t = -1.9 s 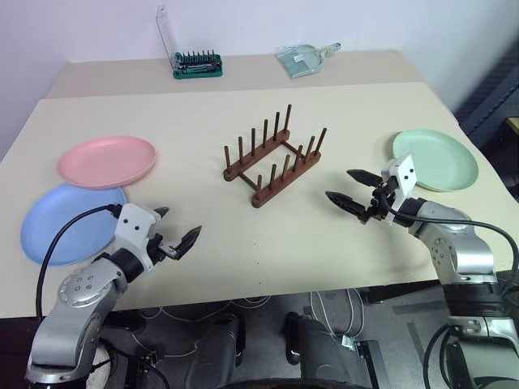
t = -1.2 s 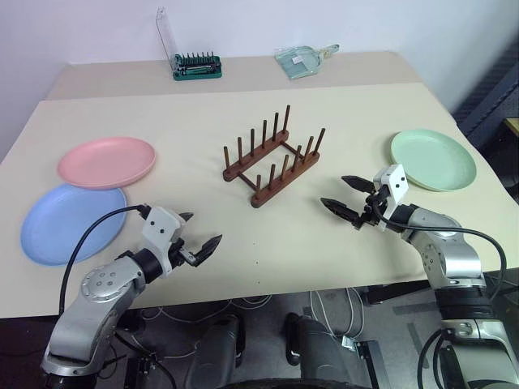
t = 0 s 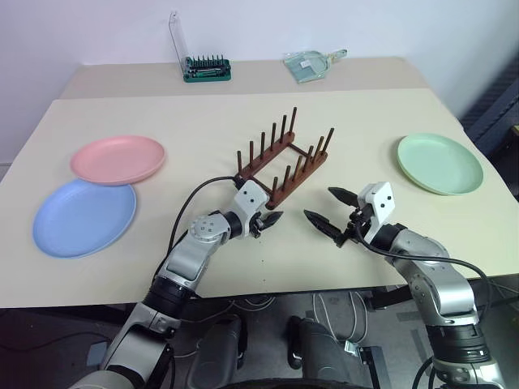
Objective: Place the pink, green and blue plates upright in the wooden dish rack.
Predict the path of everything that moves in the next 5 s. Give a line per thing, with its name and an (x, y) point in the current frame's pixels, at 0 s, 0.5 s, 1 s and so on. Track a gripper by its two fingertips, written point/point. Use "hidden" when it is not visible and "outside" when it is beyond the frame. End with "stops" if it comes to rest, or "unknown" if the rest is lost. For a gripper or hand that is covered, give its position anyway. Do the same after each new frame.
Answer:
wooden dish rack: (284, 161) (297, 182) (298, 188) (300, 188) (298, 181) (295, 175) stops
pink plate: (118, 160) (116, 160) (114, 160) (117, 160) (117, 161) (112, 162) (111, 163) (117, 164) (122, 165) (130, 104) (233, 79)
blue plate: (84, 217) (83, 218) (81, 219) (83, 218) (83, 218) (79, 220) (77, 221) stops
left gripper: (266, 199)/(283, 211) (266, 215)/(271, 226) (249, 203)/(264, 234) (262, 228)/(269, 240) (262, 221)/(265, 225) (217, 199)/(232, 211) (138, 173)/(167, 186) (109, 172)/(125, 180) (79, 170)/(84, 174) (77, 104)/(81, 109) (175, 63)/(173, 68)
right gripper: (328, 188)/(304, 211) (340, 206)/(318, 229) (343, 207)/(321, 231) (337, 217)/(329, 226) (333, 209)/(332, 212) (325, 214)/(323, 218) (313, 220)/(311, 223) (305, 215)/(303, 219) (297, 210)/(295, 214) (300, 147)/(290, 176) (263, 116)/(259, 161)

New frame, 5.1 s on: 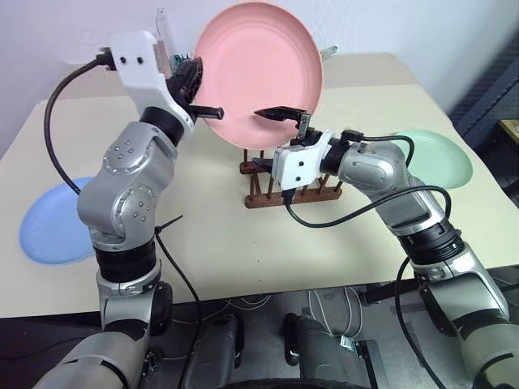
pink plate: (258, 76) (291, 65) (324, 49) (338, 80) (345, 108) (341, 140) stops
green plate: (431, 160) (431, 160) (431, 160) (431, 160) (431, 160) (431, 160) (431, 160) (428, 156) (443, 127) (408, 25) (322, 63)
left gripper: (200, 57)/(196, 62) (170, 47)/(151, 58) (122, 33)/(86, 53) (213, 189)/(234, 213) (225, 199)/(246, 224) (225, 201)/(245, 225) (226, 202)/(246, 227) (238, 207)/(257, 234) (242, 210)/(261, 237) (248, 209)/(266, 237) (248, 211)/(267, 238)
right gripper: (254, 113)/(252, 160) (278, 107)/(274, 130) (307, 91)/(299, 98) (343, 87)/(338, 88) (352, 101)/(347, 102) (352, 112)/(346, 113) (438, 108)/(417, 114) (410, 173)/(407, 179) (413, 154)/(409, 160) (412, 30)/(407, 33) (340, 63)/(332, 64)

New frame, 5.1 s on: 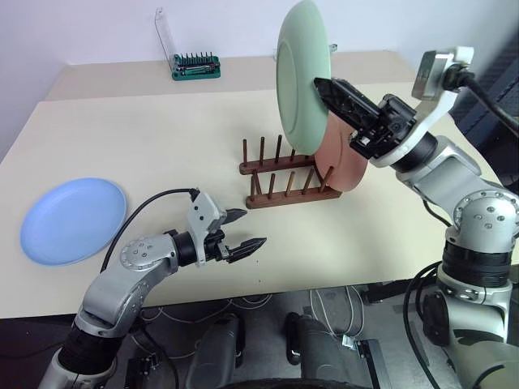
green plate: (303, 78) (303, 113) (303, 142) (303, 143) (302, 143) (303, 143) (303, 143) (302, 143) (300, 143) stops
blue plate: (73, 221) (73, 221) (73, 221) (73, 221) (71, 222) (73, 219) (94, 183) (157, 114) (242, 74) (234, 81) (241, 34)
left gripper: (247, 211)/(267, 238) (246, 213)/(266, 240) (246, 212)/(265, 239) (212, 202)/(222, 227) (45, 148)/(8, 160) (30, 225)/(20, 233) (47, 197)/(43, 202) (100, 112)/(96, 116) (179, 59)/(174, 63) (171, 60)/(152, 66) (71, 72)/(22, 84)
right gripper: (322, 79)/(314, 79) (316, 103)/(308, 104) (316, 111)/(304, 115) (315, 105)/(295, 125) (271, 120)/(259, 167) (259, 132)/(252, 179) (260, 133)/(253, 179) (254, 125)/(248, 170) (234, 116)/(234, 155) (225, 137)/(229, 147) (230, 92)/(224, 99)

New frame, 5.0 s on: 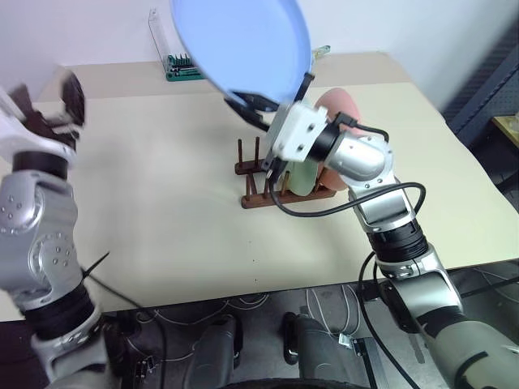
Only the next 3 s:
blue plate: (241, 34) (238, 61) (243, 107) (248, 131) (250, 148) (253, 149) (255, 148)
left gripper: (71, 72)/(22, 84) (182, 194)/(150, 181) (209, 222)/(182, 203) (210, 220)/(182, 201) (210, 220)/(182, 201) (214, 218)/(187, 198) (218, 216)/(192, 198)
right gripper: (230, 92)/(224, 99) (240, 67)/(226, 71) (243, 90)/(236, 91) (244, 99)/(238, 100) (242, 103)/(235, 104) (335, 125)/(314, 139) (416, 180)/(388, 204)

